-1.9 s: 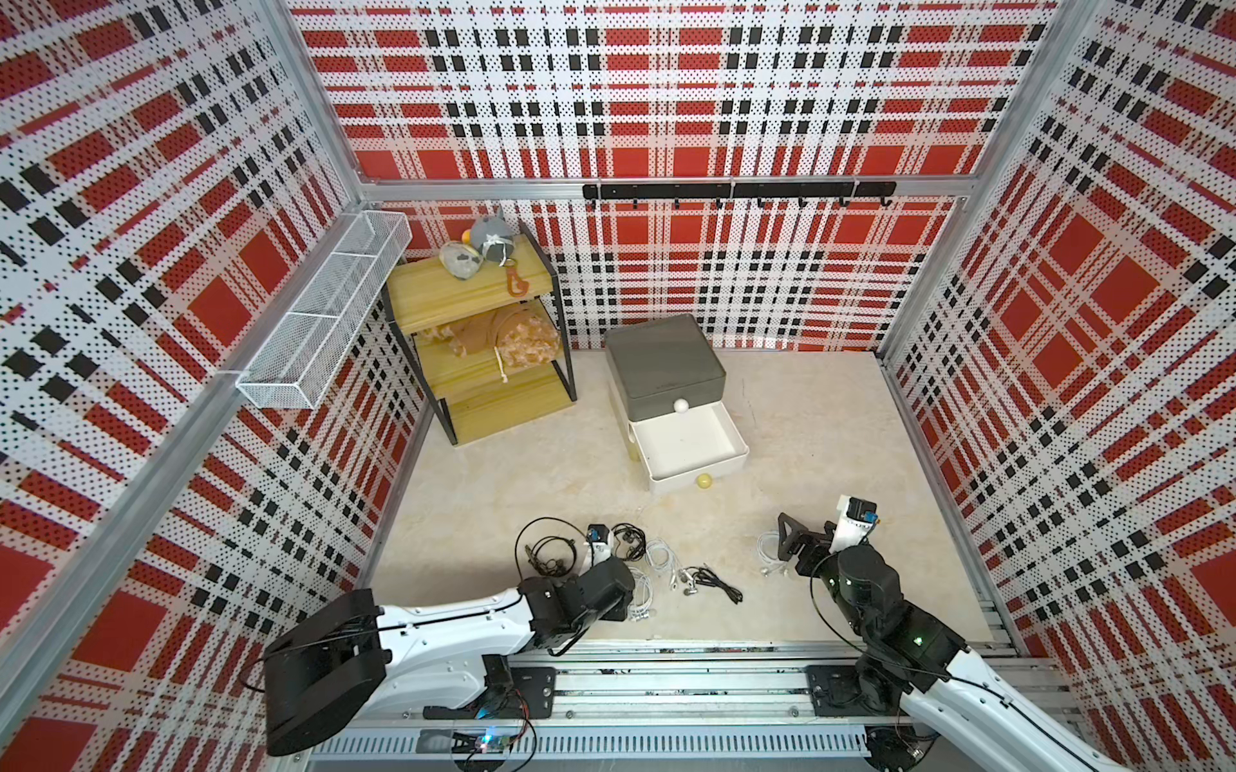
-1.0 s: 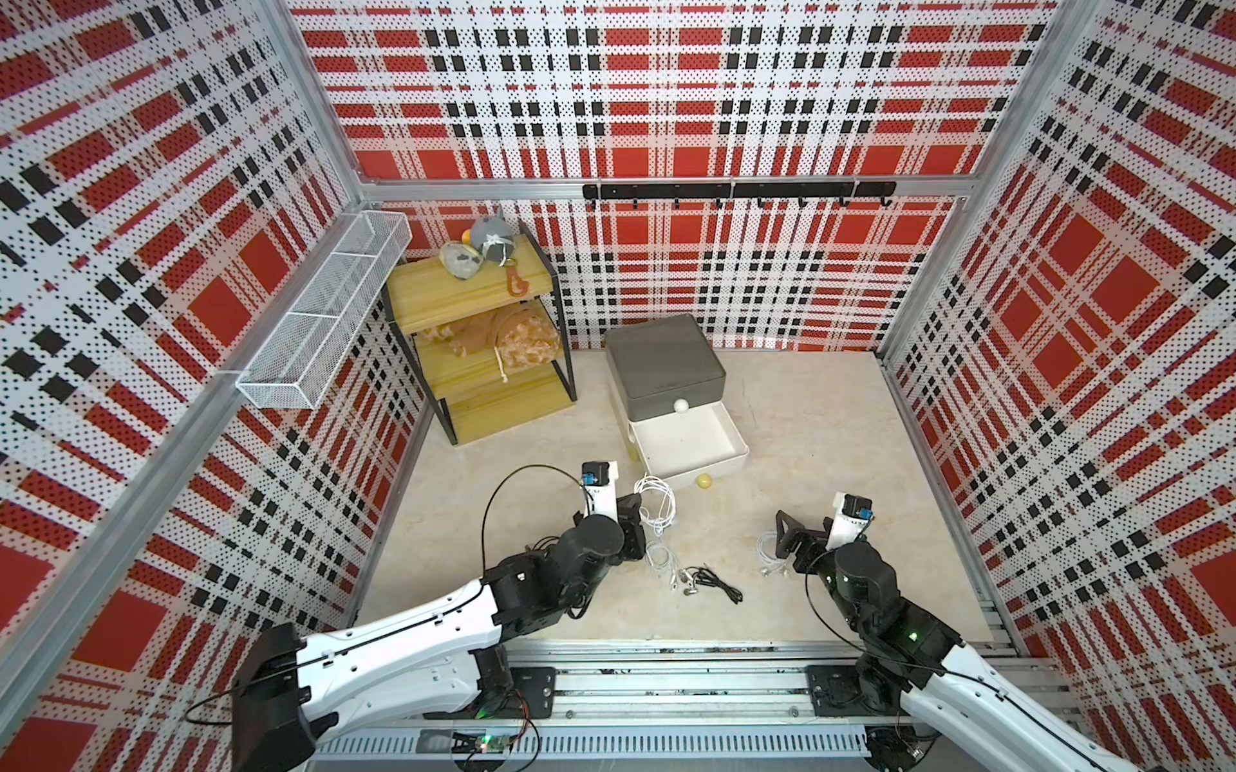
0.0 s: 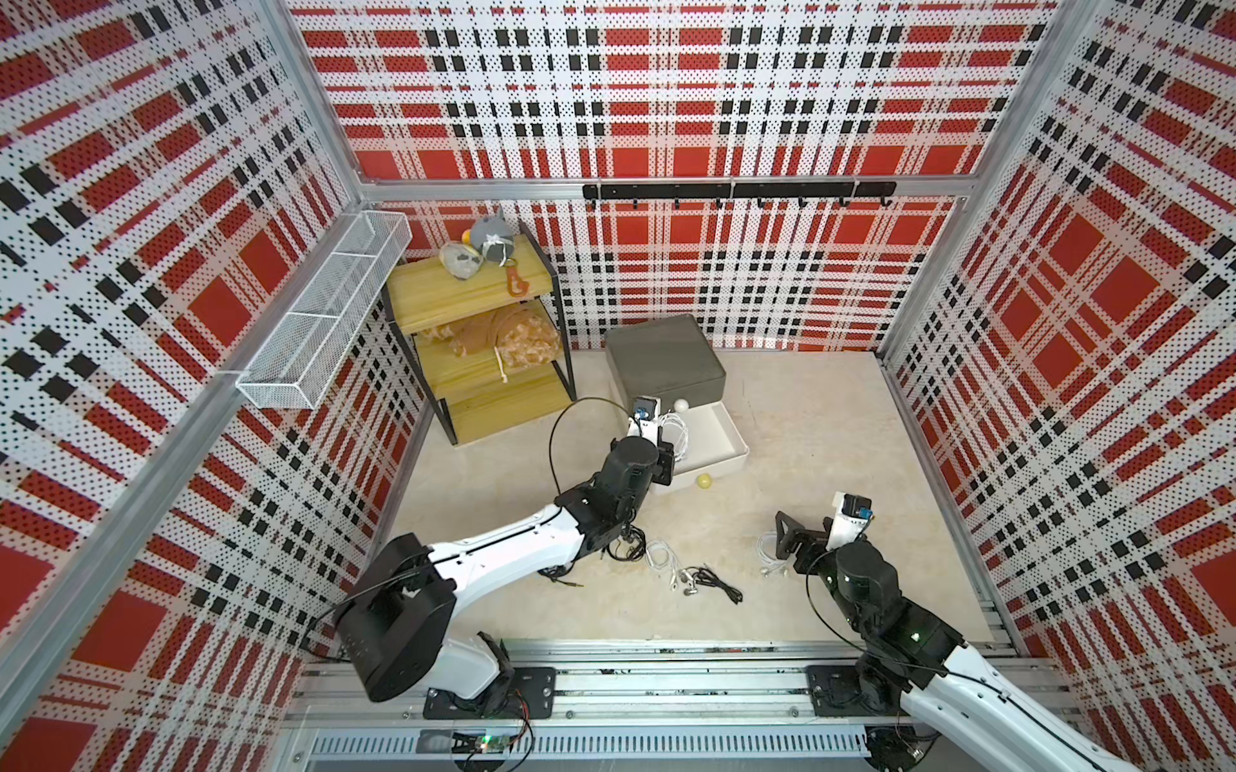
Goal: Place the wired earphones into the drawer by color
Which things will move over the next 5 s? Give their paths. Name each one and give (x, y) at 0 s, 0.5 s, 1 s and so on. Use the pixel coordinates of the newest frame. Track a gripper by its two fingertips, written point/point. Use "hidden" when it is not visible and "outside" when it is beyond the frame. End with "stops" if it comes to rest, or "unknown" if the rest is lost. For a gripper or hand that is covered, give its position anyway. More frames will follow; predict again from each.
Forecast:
white wired earphones: (774, 556) (774, 556) (774, 556) (774, 556) (774, 556) (774, 556) (774, 556) (774, 556) (773, 550) (772, 528) (777, 503)
robot's left gripper: (657, 430)/(660, 430) (659, 430)/(661, 431) (638, 430)/(678, 436) (604, 461)/(653, 461) (595, 477)/(643, 474) stops
robot's right gripper: (777, 516)/(823, 521) (776, 516)/(822, 521) (770, 519)/(817, 524) (766, 517)/(814, 532) (777, 530)/(815, 552) (785, 543)/(809, 558) (781, 549)/(798, 558) (783, 552)/(792, 556) (786, 549)/(790, 551) (787, 529)/(791, 531) (795, 504)/(798, 505)

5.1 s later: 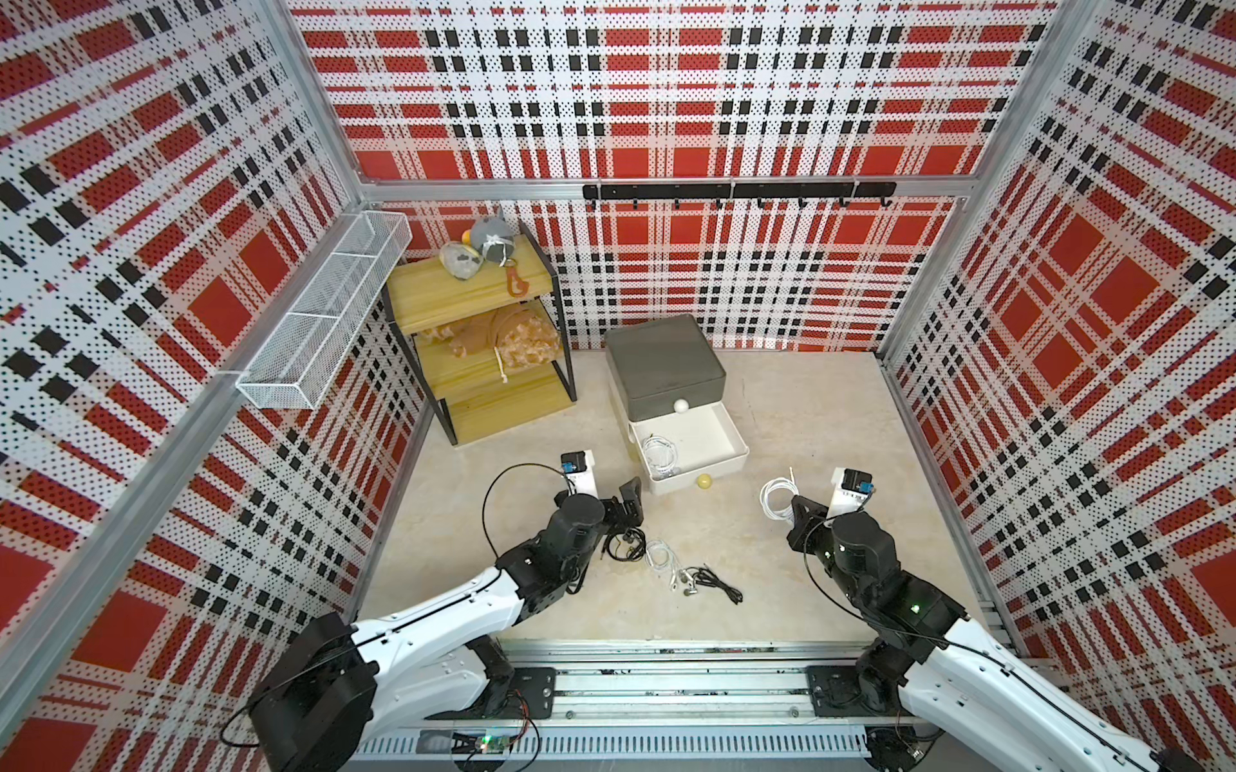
white wired earphones: (778, 498) (742, 465) (720, 439) (706, 425) (697, 436) stops
robot's left gripper: (593, 486)/(639, 482) (596, 486)/(643, 483) (602, 492)/(648, 489) (607, 503)/(653, 501) (612, 517)/(658, 515) (614, 535)/(658, 535) (625, 553)/(665, 556) (632, 561)/(663, 563) (639, 560)/(659, 559) (627, 553)/(648, 551) (626, 550)/(650, 548)
robot's right gripper: (794, 499)/(797, 500) (757, 463)/(760, 463) (722, 426)/(726, 425) (722, 423)/(725, 422) (709, 424)/(724, 423) (715, 431)/(747, 430) (744, 459)/(778, 458) (734, 490)/(763, 485) (744, 484)/(775, 481) stops

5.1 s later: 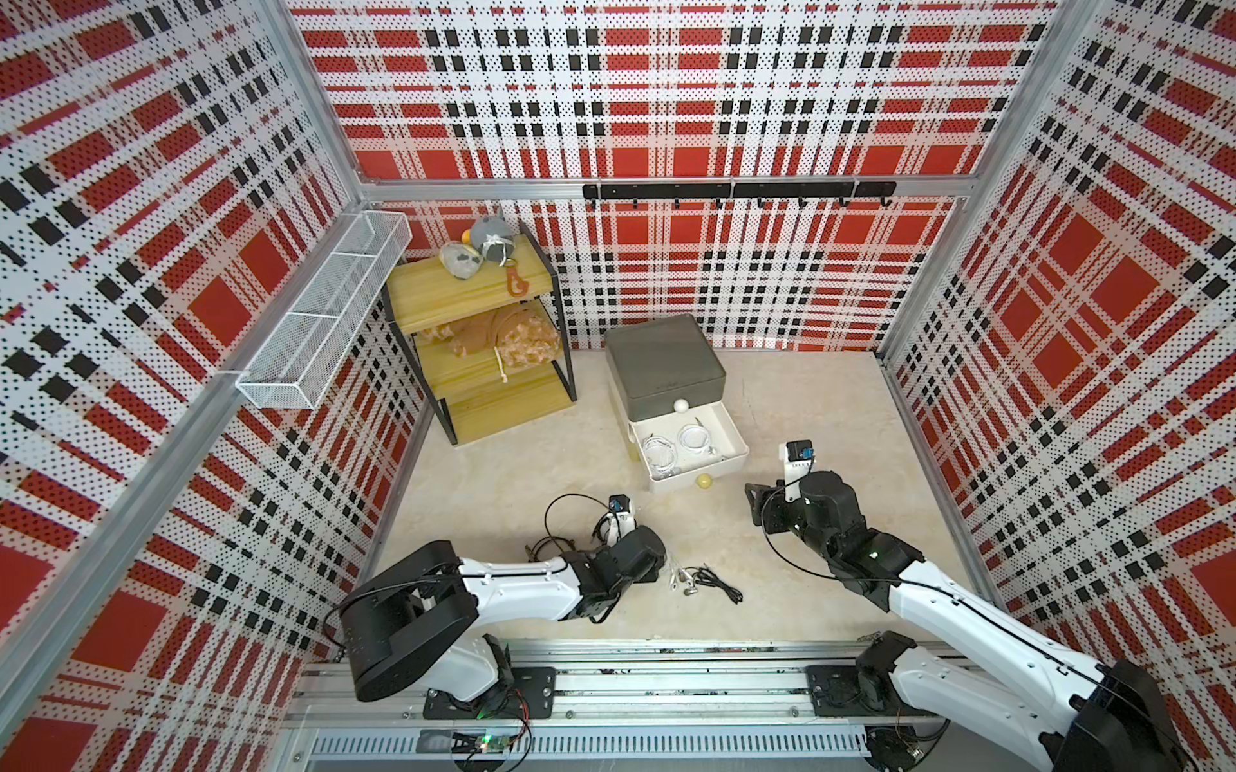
white wired earphones: (664, 564) (664, 564) (664, 564) (664, 564) (658, 552) (652, 541) (663, 506) (677, 469) (683, 453) stops
robot's left gripper: (630, 550)/(654, 548) (638, 551)/(654, 551) (646, 552)/(654, 553) (647, 552)/(651, 552) (645, 535)/(649, 536) (641, 508)/(645, 509) (653, 460)/(657, 461) (660, 427)/(664, 428) (674, 415)/(677, 415) (679, 424)/(683, 425) (665, 423)/(689, 427)
robot's right gripper: (747, 487)/(778, 484) (748, 487)/(779, 484) (752, 489)/(783, 486) (752, 490)/(784, 487) (756, 490)/(788, 487) (760, 490)/(792, 488) (766, 486)/(798, 484) (772, 489)/(805, 489) (776, 496)/(809, 495) (774, 494)/(808, 493) (766, 494)/(802, 493)

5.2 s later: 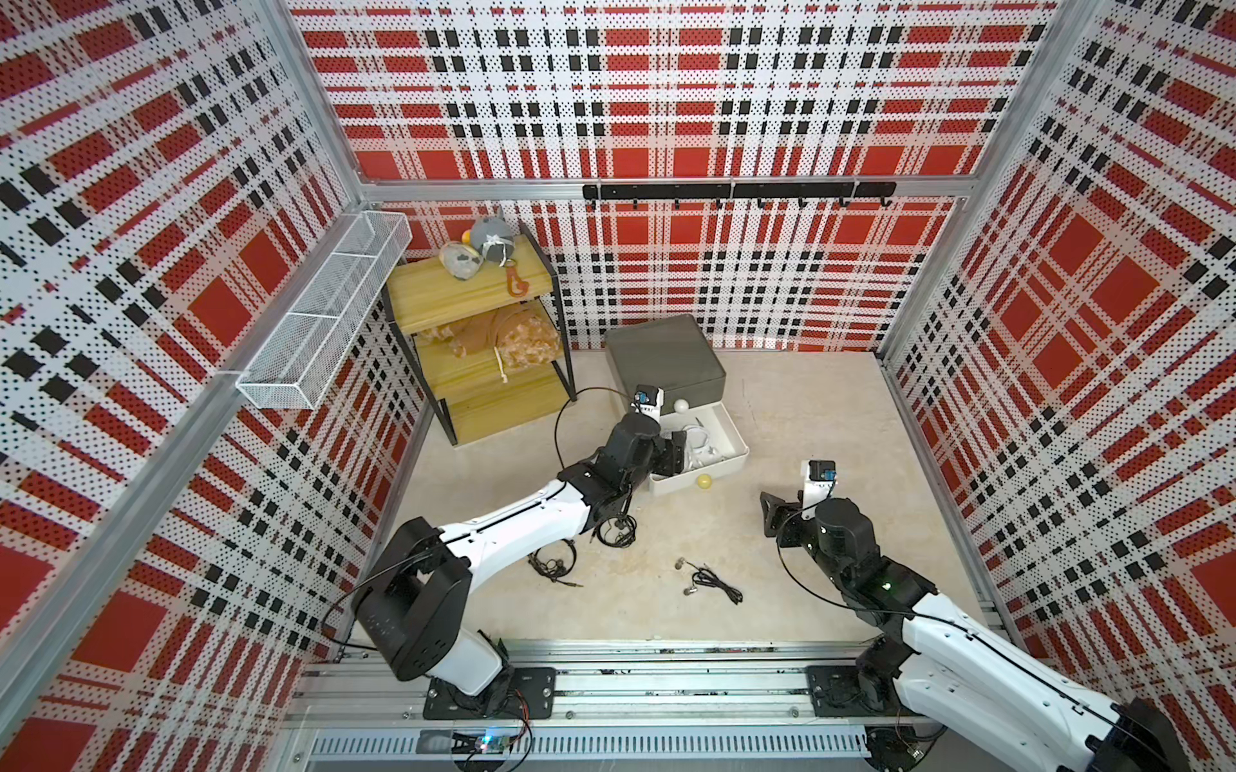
white wired earphones: hidden hidden hidden (661, 454) (659, 448) (652, 435) (649, 425) hidden hidden hidden hidden
white wired earphones: (695, 438) (695, 438) (695, 438) (695, 438) (693, 432) (689, 421) (686, 413) hidden hidden hidden hidden
white wired earphones: (684, 450) (684, 450) (684, 450) (684, 450) (682, 444) (675, 431) (670, 421) hidden hidden hidden hidden
white drawer with yellow knob: (689, 446) (689, 446) (689, 446) (689, 446) (686, 440) (681, 427) (675, 415) (670, 405) stops
robot's left gripper: (649, 430)/(685, 435) (588, 459)/(637, 460) (554, 481)/(604, 483) (542, 479)/(592, 480) stops
robot's right gripper: (762, 495)/(798, 494) (747, 488)/(784, 491) (730, 473)/(767, 480) (718, 466)/(753, 475) (706, 462)/(740, 471) (695, 447)/(729, 457) (684, 435)/(717, 445) (677, 424)/(709, 435) (674, 422)/(705, 433) (676, 437)/(707, 445) (671, 445)/(697, 451)

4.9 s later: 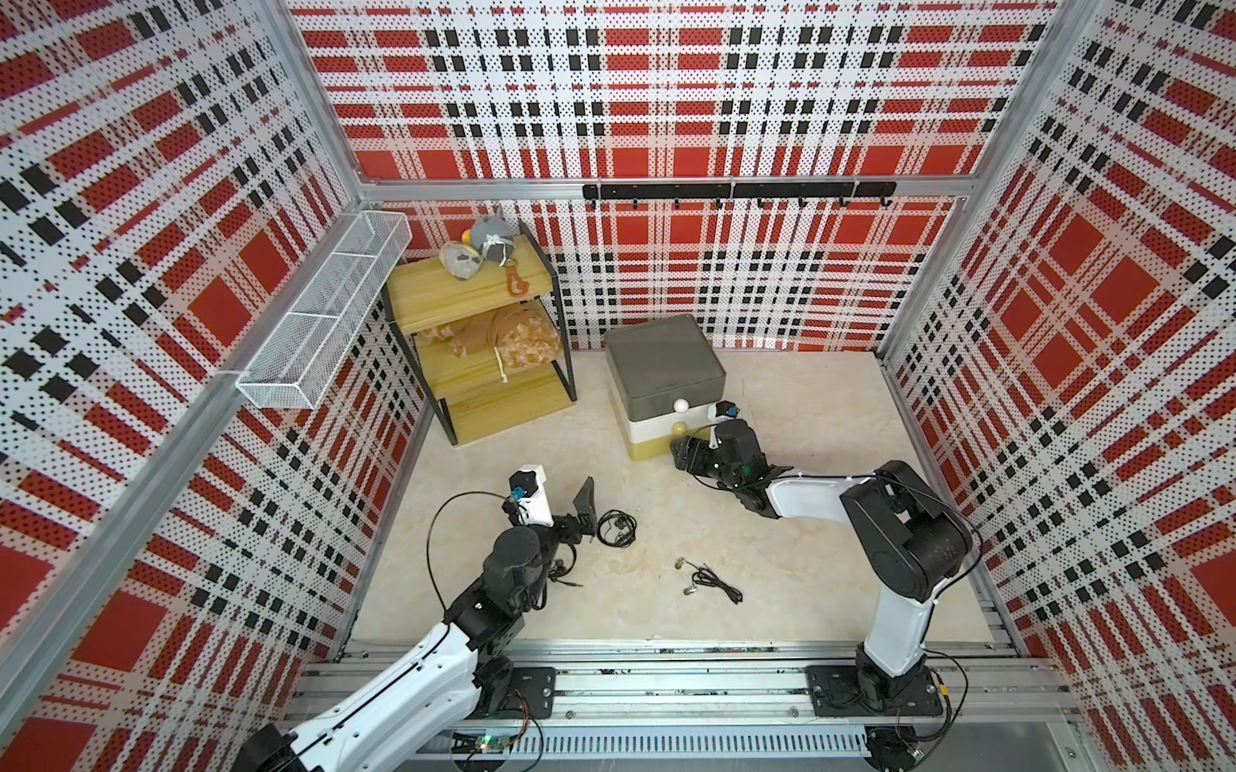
yellow drawer with grey knob: (668, 421) (668, 421) (668, 421) (668, 421) (668, 421) (674, 436) (679, 450) (683, 462) stops
robot's left gripper: (541, 479)/(591, 481) (540, 479)/(591, 481) (540, 480)/(591, 481) (540, 480)/(591, 481) (540, 480)/(591, 481) (540, 480)/(591, 481) (540, 479)/(590, 481) (540, 479)/(590, 480) (528, 483)/(578, 477) (513, 511)/(555, 484) (506, 544)/(537, 514)
robot's right gripper: (671, 444)/(698, 450) (672, 444)/(693, 450) (673, 447)/(690, 454) (672, 444)/(684, 450) (673, 445)/(683, 449) (681, 460)/(690, 464) (686, 478)/(697, 482) (691, 491)/(702, 495) (692, 487)/(721, 496) (733, 479)/(776, 487) (748, 482)/(796, 483)

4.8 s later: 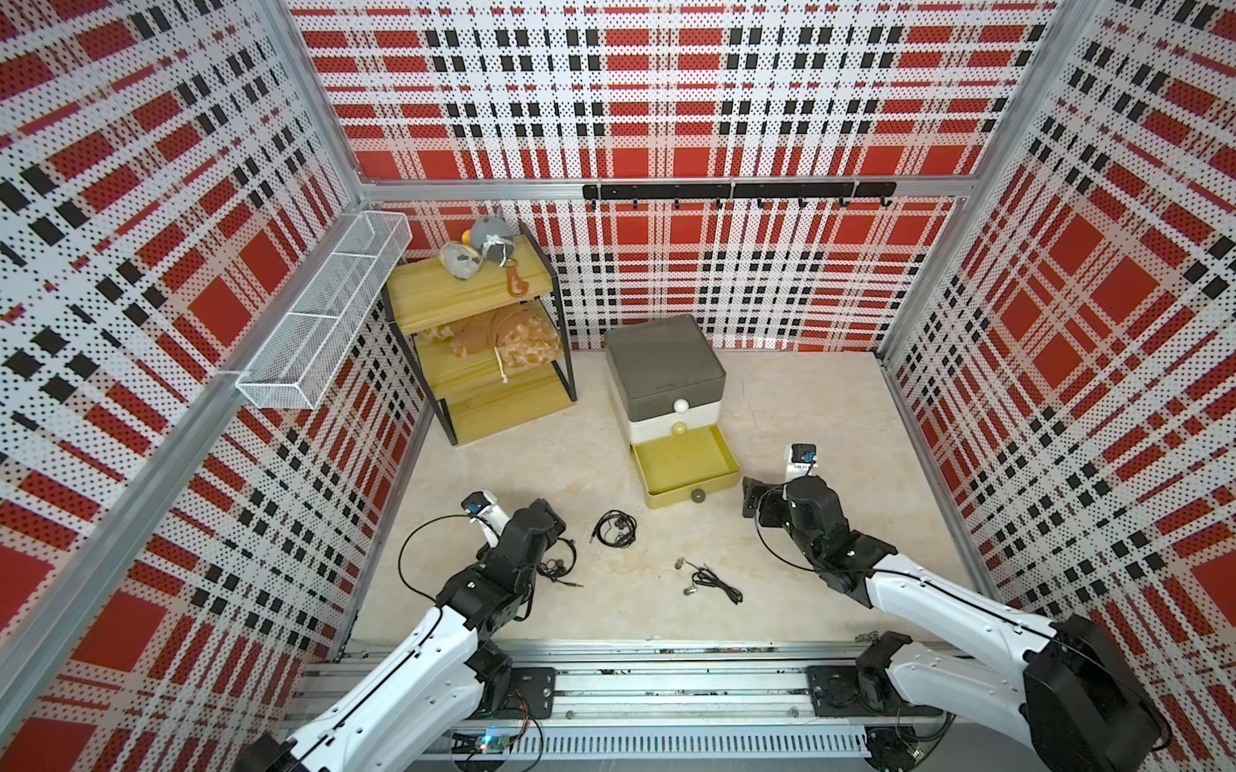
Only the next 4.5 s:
black wired earphones: (552, 560) (552, 560) (552, 560) (552, 560) (552, 542) (552, 524) (570, 500) (622, 466) (667, 449) (673, 451)
robot's left gripper: (508, 537)/(545, 503) (506, 555)/(533, 529) (511, 554)/(533, 535) (517, 557)/(534, 542) (527, 550)/(529, 549) (528, 524)/(530, 522) (546, 474)/(549, 473) (605, 440)/(607, 440) (658, 424)/(660, 424) (674, 433)/(676, 434)

